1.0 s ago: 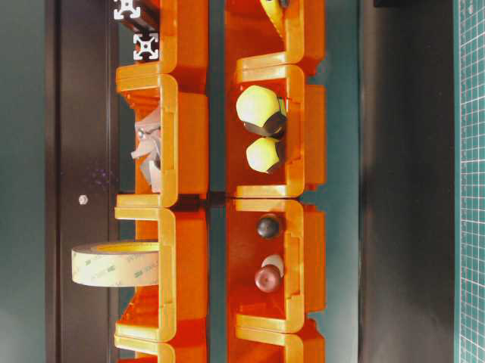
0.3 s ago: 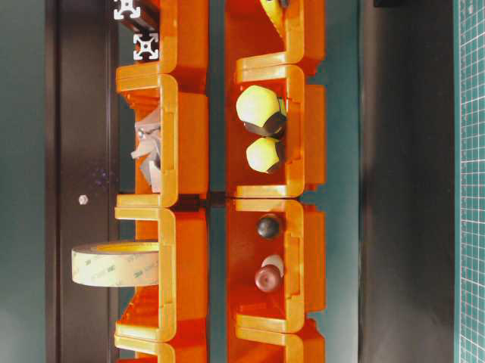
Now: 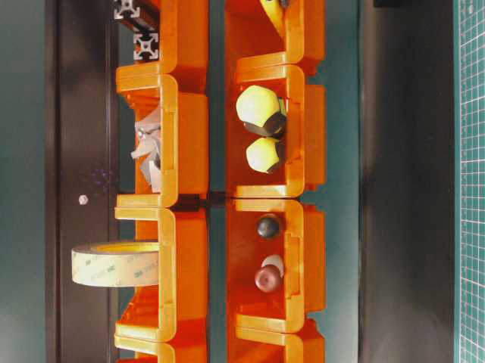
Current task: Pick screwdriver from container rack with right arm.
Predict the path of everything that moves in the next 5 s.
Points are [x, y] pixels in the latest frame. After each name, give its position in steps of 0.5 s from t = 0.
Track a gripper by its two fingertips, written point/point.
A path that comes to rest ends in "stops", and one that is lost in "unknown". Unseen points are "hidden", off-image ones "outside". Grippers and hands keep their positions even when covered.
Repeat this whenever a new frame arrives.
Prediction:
large yellow and black screwdriver: [263, 112] [263, 112] [263, 112] [263, 112] [263, 112] [266, 111] [247, 105] [199, 65] [172, 46] [206, 38] [382, 86]
black robot gripper: outside [122, 59]/[129, 44] [156, 52]/[174, 37] [175, 83]/[262, 67] [206, 116]/[301, 103] [228, 127]/[306, 118] [233, 117]/[274, 111] [188, 79]/[226, 71] [146, 38]/[191, 14] outside outside

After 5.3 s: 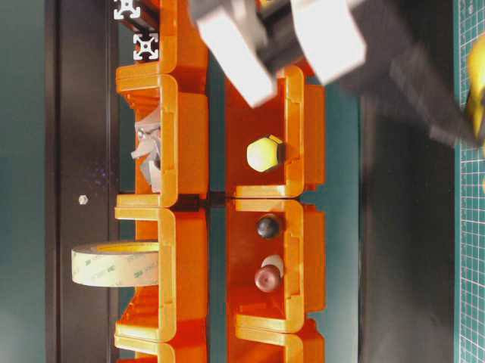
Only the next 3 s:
large yellow and black screwdriver: [480, 113] [477, 178] [480, 255] [482, 273] [483, 288] [483, 293] [483, 293]
black robot gripper: [456, 145]/[480, 142] [459, 195]/[479, 185] outside outside [438, 157]/[483, 125] [333, 117]/[451, 85] [242, 44]/[362, 20]

